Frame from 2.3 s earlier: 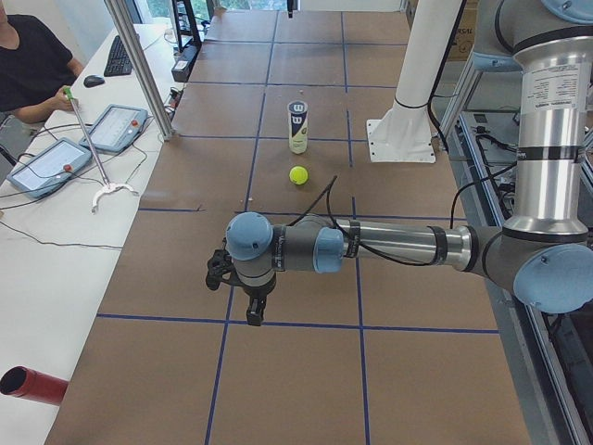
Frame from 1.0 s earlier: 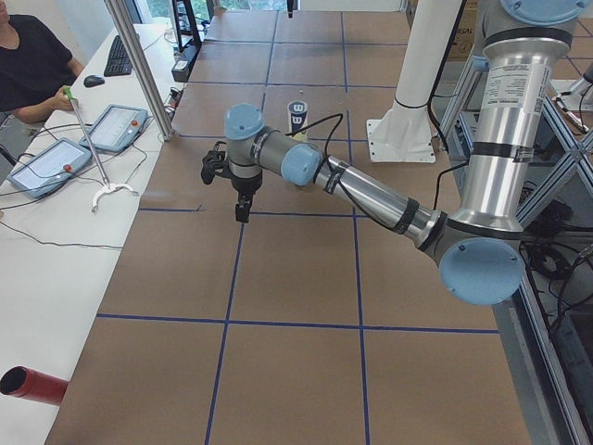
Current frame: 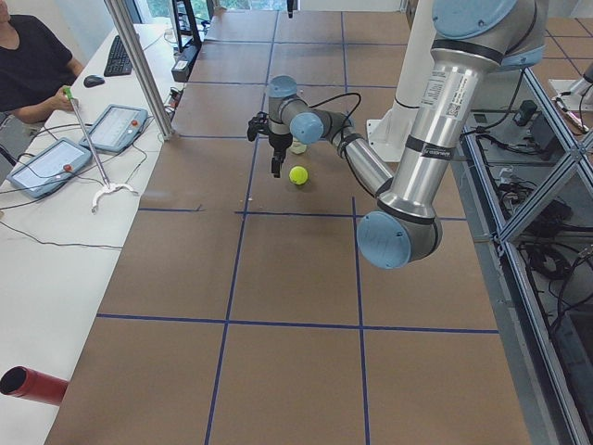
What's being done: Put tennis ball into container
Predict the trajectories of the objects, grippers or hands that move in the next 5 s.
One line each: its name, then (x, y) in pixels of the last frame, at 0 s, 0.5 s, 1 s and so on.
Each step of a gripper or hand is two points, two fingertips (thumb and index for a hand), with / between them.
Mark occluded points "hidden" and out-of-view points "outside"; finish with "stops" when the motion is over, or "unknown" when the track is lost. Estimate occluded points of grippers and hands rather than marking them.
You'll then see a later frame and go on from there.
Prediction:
yellow tennis ball: (298, 175) (298, 175) (298, 175) (298, 175) (298, 175) (298, 175) (298, 175) (298, 175) (298, 175) (297, 172) (292, 162)
person's hand: (67, 91)/(74, 101) (40, 54)/(46, 55) (16, 21)/(21, 13) (16, 22)/(21, 14) (15, 22)/(20, 15) (15, 22)/(20, 15) (16, 22)/(21, 15) (17, 22)/(22, 14) (18, 23)/(23, 15) (26, 35)/(30, 30) (52, 71)/(57, 74)
robot's left gripper: (277, 177)/(283, 159) (297, 178)/(298, 160) (298, 178)/(298, 161) (295, 183)/(296, 166) (299, 184)/(300, 167) (302, 185)/(303, 168) (302, 186)/(303, 169) (301, 185)/(303, 168) (299, 185)/(301, 169) (298, 186)/(300, 169) (294, 179)/(295, 167)

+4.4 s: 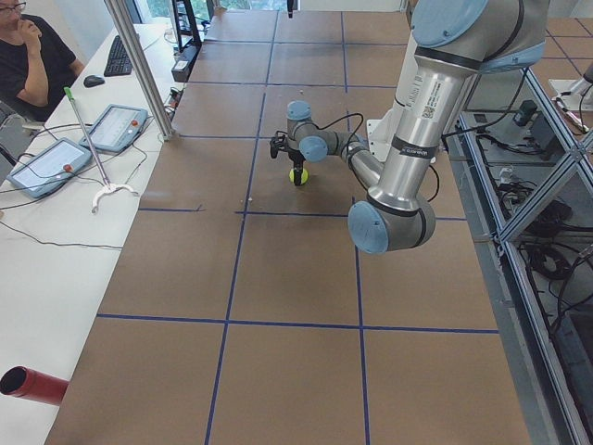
yellow tennis ball: (298, 175) (293, 165) (289, 152) (289, 129) (293, 115) (297, 100) (297, 102) (297, 107) stops
person's hand: (19, 25)/(23, 19) (45, 61)/(50, 62) (68, 94)/(74, 101) (70, 93)/(76, 101) (71, 93)/(77, 101) (71, 92)/(77, 100) (71, 92)/(77, 100) (71, 92)/(77, 100) (71, 92)/(77, 100) (71, 89)/(77, 98) (70, 87)/(77, 97)
robot's left gripper: (298, 186)/(300, 169) (297, 182)/(298, 170) (288, 161)/(289, 149) (288, 129)/(288, 118) (292, 107)/(291, 97) (299, 106)/(297, 96) (297, 107)/(296, 97) (296, 108)/(294, 98) (296, 108)/(295, 93) (297, 109)/(297, 92) (260, 137)/(268, 120)

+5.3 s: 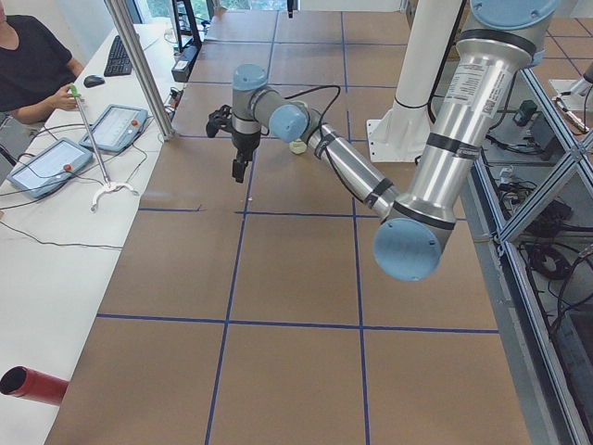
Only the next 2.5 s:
robot's left gripper: (240, 184)/(249, 164) (243, 264)/(254, 237) (250, 315)/(257, 283) (254, 326)/(262, 292) (259, 332)/(267, 299) (271, 342)/(278, 308)

